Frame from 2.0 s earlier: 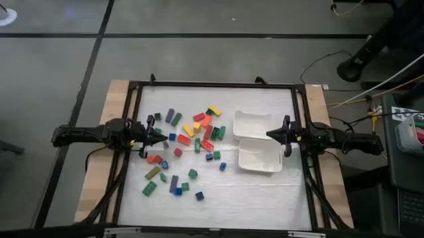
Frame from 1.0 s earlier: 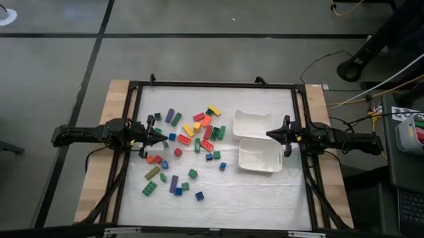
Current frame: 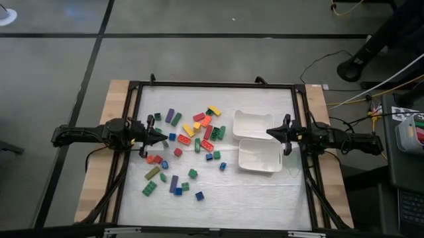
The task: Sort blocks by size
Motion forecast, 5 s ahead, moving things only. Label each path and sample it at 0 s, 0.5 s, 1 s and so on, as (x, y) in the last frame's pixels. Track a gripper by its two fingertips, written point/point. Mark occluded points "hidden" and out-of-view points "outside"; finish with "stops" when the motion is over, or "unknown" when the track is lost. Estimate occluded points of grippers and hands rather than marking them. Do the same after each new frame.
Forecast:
robot's left gripper: (168, 138)/(168, 138) (167, 132)/(167, 132) (168, 124)/(168, 127) (173, 114)/(174, 122) (190, 112)/(191, 120) (199, 116)/(199, 123) (200, 122)/(198, 129) (199, 121)/(198, 128) (198, 123)/(196, 130) (198, 124)/(197, 130) (198, 128)/(197, 132)

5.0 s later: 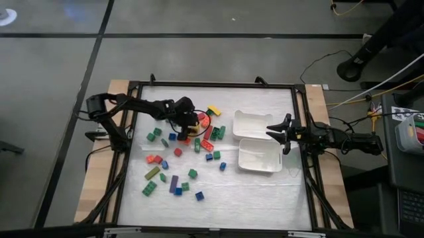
yellow rectangular block: (197, 127) (207, 120) (228, 117) (241, 124) (244, 126) stops
robot's left gripper: (198, 128)/(197, 132) (208, 120)/(208, 125) (232, 117)/(232, 122) (246, 120)/(246, 127) (242, 117)/(242, 126) (201, 126)/(201, 135) (169, 147)/(172, 154) (165, 137)/(170, 144) (163, 136)/(169, 143) (159, 139)/(165, 145) (161, 140)/(167, 146)

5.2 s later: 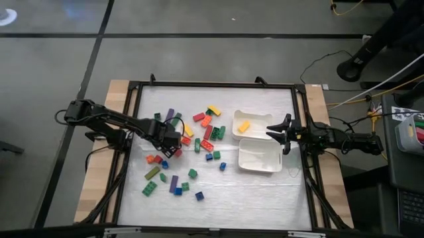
narrow green block: hidden hidden hidden hidden (228, 119) (232, 122) (238, 128) (241, 131) stops
robot's left gripper: (161, 140)/(166, 145) (163, 137)/(168, 142) (164, 140)/(167, 142) (173, 137)/(176, 139) (214, 119)/(215, 122) (236, 117)/(238, 121) (238, 120)/(240, 124) (237, 117)/(239, 124) (201, 145)/(202, 153) (196, 168)/(195, 176) (197, 171)/(194, 179)

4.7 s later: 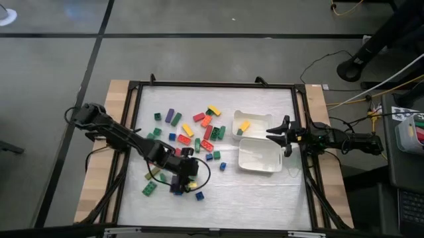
green cube: hidden hidden hidden hidden hidden hidden hidden hidden hidden (220, 167) (235, 157)
robot's left gripper: (196, 171)/(194, 179) (196, 171)/(194, 179) (196, 170)/(194, 178) (196, 169)/(194, 178) (196, 169)/(194, 178) (195, 169)/(193, 177) (194, 169)/(192, 177) (194, 168)/(192, 176) (196, 168)/(194, 175) (204, 169)/(203, 174) (244, 150)/(243, 156)

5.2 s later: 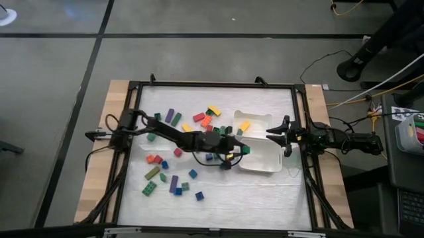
blue cube: (193, 174) (193, 174) hidden hidden hidden (224, 167) (237, 159) (246, 154) stops
robot's left gripper: (247, 147)/(247, 154) (241, 150)/(240, 160) (198, 167)/(195, 175) (195, 168)/(191, 175) (196, 169)/(192, 177) (209, 172)/(207, 176) (243, 151)/(242, 157) (252, 150)/(252, 157) (242, 144)/(241, 153) (212, 136)/(212, 145) (193, 136)/(194, 145)
robot's right gripper: (266, 136)/(266, 131) (266, 136)/(266, 131) (266, 136)/(266, 131) (266, 136)/(266, 131) (266, 136)/(266, 131) (266, 136)/(266, 131) (266, 136)/(266, 131) (266, 136)/(266, 131) (268, 134)/(268, 129) (264, 133)/(264, 127) (237, 142)/(236, 136)

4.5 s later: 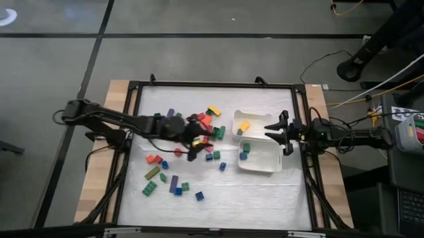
robot's left gripper: (212, 136)/(212, 145) (193, 136)/(194, 145) (183, 138)/(184, 146) stops
robot's right gripper: (264, 133)/(264, 127) (237, 142)/(236, 136) (222, 163)/(218, 157) (225, 168)/(221, 164) (225, 169)/(221, 165) (220, 171)/(217, 165) (218, 169)/(219, 163) (218, 171)/(220, 162) (221, 172)/(224, 162) (220, 173)/(223, 164) (221, 174)/(223, 168)

